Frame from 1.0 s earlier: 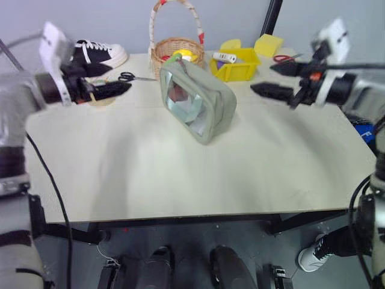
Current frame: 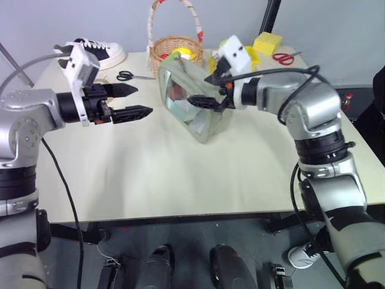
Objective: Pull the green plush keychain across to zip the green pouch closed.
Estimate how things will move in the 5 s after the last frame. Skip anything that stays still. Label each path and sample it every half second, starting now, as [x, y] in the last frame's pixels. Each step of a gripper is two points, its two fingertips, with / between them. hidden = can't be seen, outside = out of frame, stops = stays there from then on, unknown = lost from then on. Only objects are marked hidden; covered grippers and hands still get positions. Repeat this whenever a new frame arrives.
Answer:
green zip pouch with clear window: [196, 99] [188, 100] [166, 105] [171, 133] [176, 120] [174, 120] [172, 124] [171, 128] stops
green plush keychain: [171, 58] [159, 60] [118, 73] [118, 121] [135, 90] [131, 90] [125, 98] [120, 107] [120, 108] [119, 109] [123, 105]
left gripper: [153, 110]/[138, 90] [148, 113]/[131, 94] [136, 111]/[119, 92] [137, 112]/[120, 92] [138, 111]/[122, 91] [139, 112]/[123, 92] [139, 112]/[124, 92] [140, 112]/[124, 92] [122, 111]/[105, 92] [108, 116]/[91, 99] [116, 114]/[97, 102]
right gripper: [186, 99]/[203, 79] [189, 108]/[199, 95] [187, 108]/[195, 98] [195, 125]/[202, 116] [194, 119]/[203, 110] [195, 120]/[203, 111] [196, 122]/[202, 113] [197, 125]/[202, 116] [212, 123]/[213, 96] [207, 122]/[208, 116] [207, 123]/[209, 117]

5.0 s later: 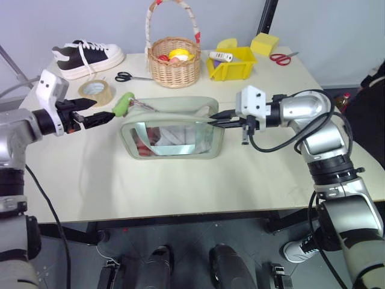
green plush keychain: [123, 105] [122, 98] [121, 91] [133, 74] [142, 101] [145, 108] [145, 108] [147, 107] [149, 107] [151, 108] [149, 96]
left gripper: [116, 114]/[97, 102] [118, 107]/[106, 97] [120, 99]/[114, 92] [134, 82]/[131, 76] [143, 111]/[138, 95] [125, 122]/[116, 98] [129, 127]/[120, 112] [129, 124]/[125, 119] [131, 125]/[126, 120] stops
right gripper: [207, 123]/[209, 117] [207, 122]/[209, 117] [207, 122]/[210, 116] [207, 122]/[209, 116] [205, 121]/[207, 115] [204, 120]/[206, 114] [203, 120]/[205, 114] [203, 121]/[205, 113] [180, 114]/[185, 79] [144, 118]/[150, 85] [152, 102]/[156, 93]

